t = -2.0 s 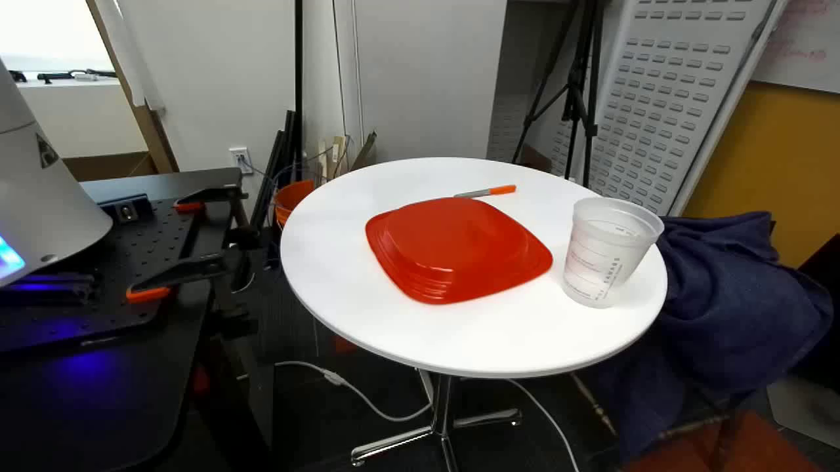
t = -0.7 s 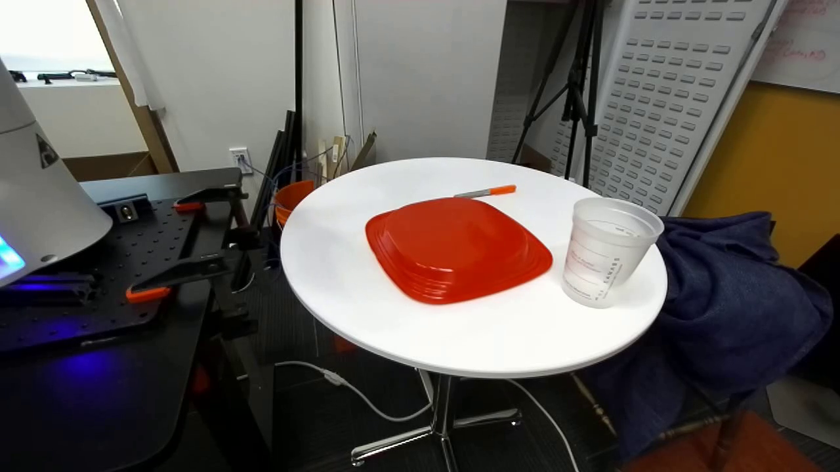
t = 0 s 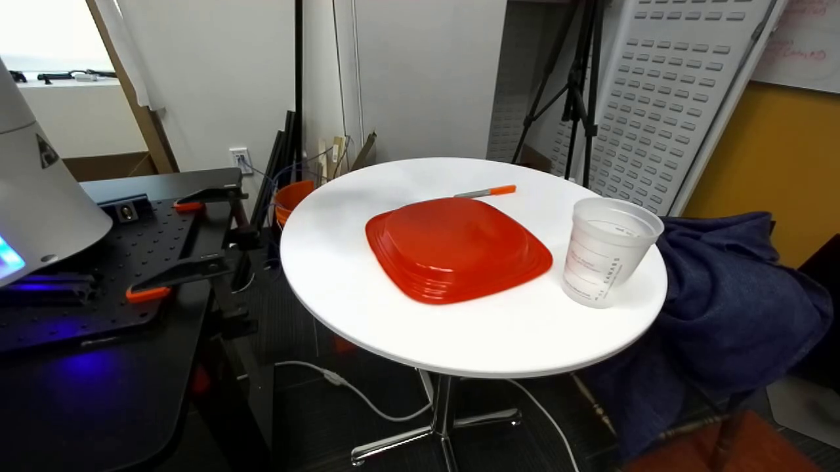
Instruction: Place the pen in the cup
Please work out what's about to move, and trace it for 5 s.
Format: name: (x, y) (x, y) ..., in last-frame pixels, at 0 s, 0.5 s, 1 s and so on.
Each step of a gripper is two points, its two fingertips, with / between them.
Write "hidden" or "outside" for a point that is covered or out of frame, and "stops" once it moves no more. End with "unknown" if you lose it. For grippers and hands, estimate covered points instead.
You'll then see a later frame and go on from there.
gripper: outside outside outside/(487, 8) (538, 50)/(499, 51) (536, 60)/(498, 58) (532, 77)/(495, 73) (526, 127)/(493, 116) (526, 154)/(495, 139) (527, 159)/(497, 143) (519, 173)/(491, 154) (520, 184)/(493, 164)

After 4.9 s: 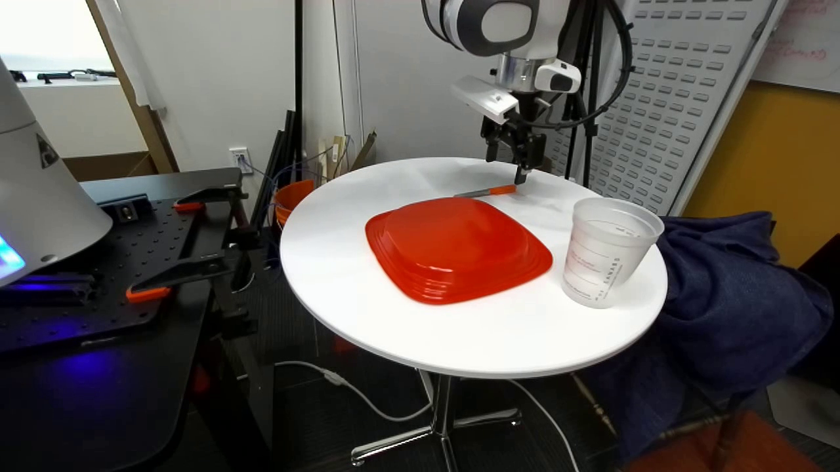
gray pen with orange cap: (484, 193) (484, 193) (484, 193) (484, 193) (485, 193) (487, 193) (504, 183) (528, 166) (551, 142) (583, 102) (625, 71)
gripper: (519, 182)/(492, 162) (520, 190)/(493, 169) (517, 193)/(496, 176) (517, 196)/(498, 179) (513, 193)/(507, 188) (513, 192)/(508, 188) (532, 182)/(526, 178) (562, 155)/(556, 152) (589, 128)/(581, 128) (630, 76)/(620, 79) (686, 28)/(671, 36)

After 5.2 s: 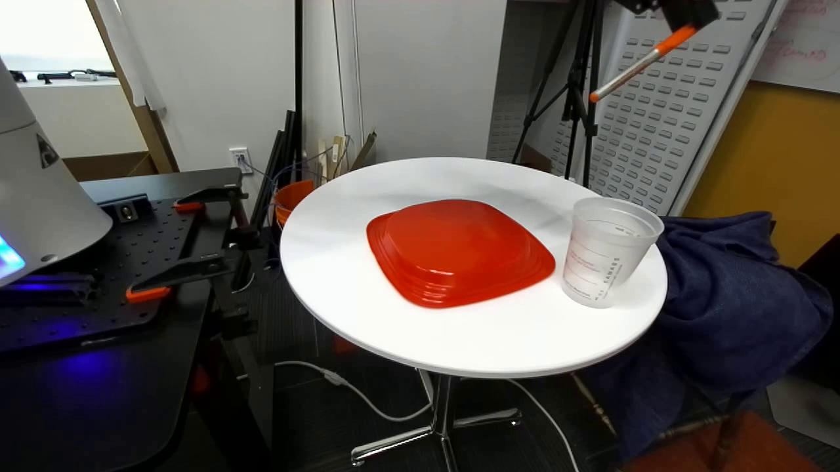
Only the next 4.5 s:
gray pen with orange cap: (643, 63) (671, 75) (680, 98) (676, 117) (672, 136) (669, 148) (661, 161) (648, 187) (632, 217) (618, 245)
gripper: (708, 22)/(691, 31) (745, 25)/(727, 35) (749, 43)/(733, 52) (733, 62)/(721, 69) (723, 83)/(713, 88) (716, 94)/(707, 98) (706, 110)/(698, 112) (698, 129)/(687, 130) (698, 127)/(670, 130) (697, 122)/(665, 127)

